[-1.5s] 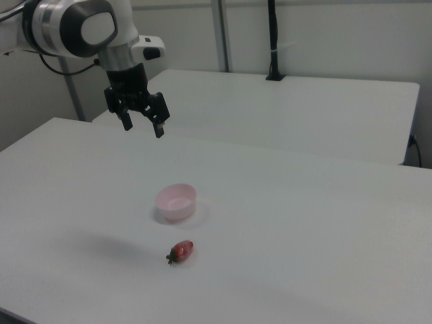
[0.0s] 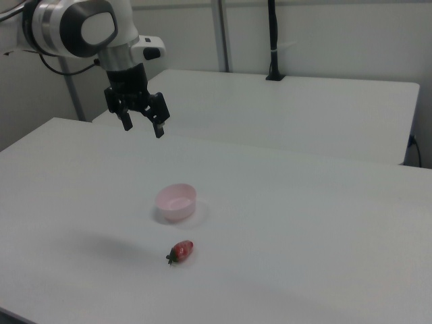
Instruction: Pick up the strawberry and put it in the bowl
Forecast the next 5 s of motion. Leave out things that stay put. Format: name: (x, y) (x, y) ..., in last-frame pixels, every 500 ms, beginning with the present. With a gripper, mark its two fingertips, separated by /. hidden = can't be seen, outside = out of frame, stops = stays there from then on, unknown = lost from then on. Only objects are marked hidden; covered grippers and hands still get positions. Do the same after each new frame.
red strawberry: (181, 252) (181, 252) (181, 252) (181, 252) (180, 252) (180, 250) (178, 232) (174, 200) (175, 191) (182, 206) (182, 206)
black robot gripper: (128, 129)/(159, 136) (138, 158)/(171, 163) (148, 187)/(182, 190) (158, 215)/(189, 220) (169, 242)/(194, 249) (175, 249)/(192, 256) (174, 231)/(187, 238) (170, 200)/(182, 206) (165, 179)/(180, 187) (157, 170)/(180, 180) (128, 134)/(153, 144)

